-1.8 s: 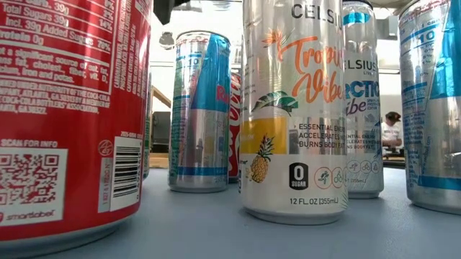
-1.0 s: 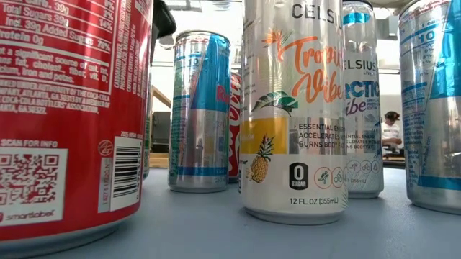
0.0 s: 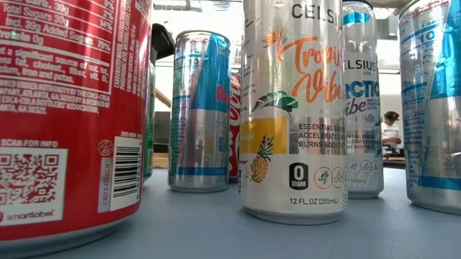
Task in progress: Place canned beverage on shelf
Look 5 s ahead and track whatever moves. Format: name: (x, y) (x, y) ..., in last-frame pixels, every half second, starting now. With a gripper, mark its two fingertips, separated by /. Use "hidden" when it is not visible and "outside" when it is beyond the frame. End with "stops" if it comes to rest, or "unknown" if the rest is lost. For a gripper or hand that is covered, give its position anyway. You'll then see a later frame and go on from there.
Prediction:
green Sprite can: (128, 119) hidden hidden hidden hidden hidden hidden (182, 134) stops
left gripper: (102, 78)/(150, 76) (135, 83)/(177, 82) (167, 88)/(204, 88) (179, 99)/(212, 99) (178, 109)/(209, 109) (176, 114)/(207, 114) (175, 116)/(204, 116) (173, 118)/(202, 118) (173, 118)/(203, 118) (173, 113)/(209, 113) (186, 94)/(228, 94)

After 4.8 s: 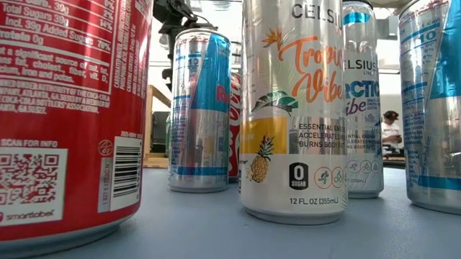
red Coca-Cola can: (228, 127) (228, 127) (228, 127) (228, 127) (228, 127) (228, 127) (219, 126) stops
left gripper: (174, 104)/(215, 104) (203, 77)/(247, 77) (230, 53)/(278, 53) (242, 53)/(294, 53) (238, 77)/(289, 77) (238, 90)/(282, 90) (227, 77)/(271, 77) (205, 61)/(246, 61) (184, 90)/(220, 90) (180, 103)/(214, 103) (176, 115)/(207, 115)

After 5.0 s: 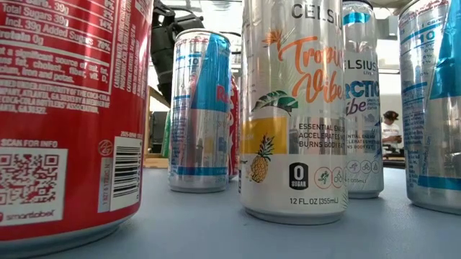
green Sprite can: (180, 134) (181, 134) (180, 134) (177, 133) (175, 133) (172, 133) (170, 133) stops
left gripper: (176, 115)/(207, 115) (176, 116)/(207, 116) (175, 117)/(207, 117) (174, 119)/(205, 118) (173, 120)/(204, 119) (171, 121)/(202, 120) (168, 123)/(201, 121) (162, 124)/(200, 122) (159, 124)/(200, 122) (166, 113)/(206, 111) (175, 89)/(216, 87)

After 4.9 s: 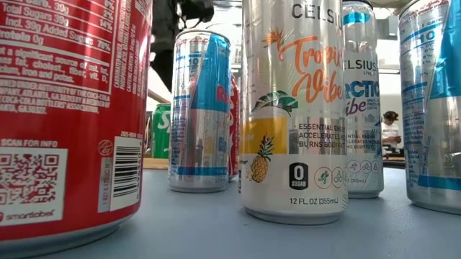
left gripper: (174, 97)/(215, 95) (179, 58)/(220, 58) outside outside outside outside outside outside outside (119, 101)/(151, 98) (120, 101)/(152, 98)
right gripper: outside outside outside (321, 72)/(357, 72) (325, 85)/(361, 85) (329, 96)/(364, 96) (331, 100)/(366, 100) (331, 101)/(366, 101) (330, 101)/(364, 101) (320, 98)/(352, 98) (315, 97)/(348, 97)

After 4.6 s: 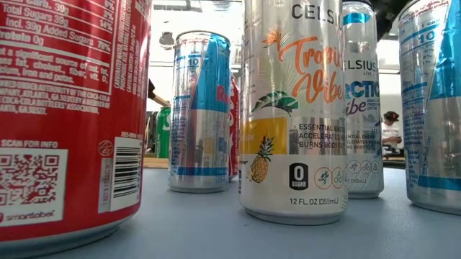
left gripper: (119, 101)/(151, 98) (120, 101)/(152, 98) (121, 101)/(153, 98) (121, 101)/(153, 98) (120, 94)/(151, 90) (119, 86)/(149, 81) (147, 81)/(177, 78) (184, 83)/(216, 83) (184, 104)/(216, 104) (180, 108)/(213, 108) (184, 104)/(216, 104)

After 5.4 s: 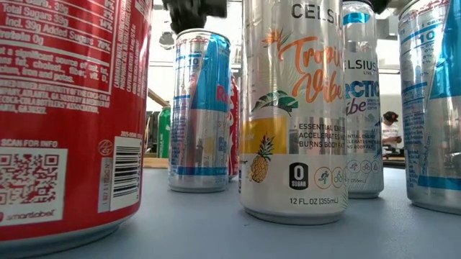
right gripper: (306, 68)/(342, 68) (279, 48)/(322, 48) (252, 66)/(298, 66) (245, 79)/(291, 79) (243, 88)/(288, 88) (243, 90)/(288, 90) (243, 91)/(288, 91) (243, 94)/(288, 94) (243, 97)/(288, 97) (242, 95)/(287, 95) (239, 90)/(282, 90)

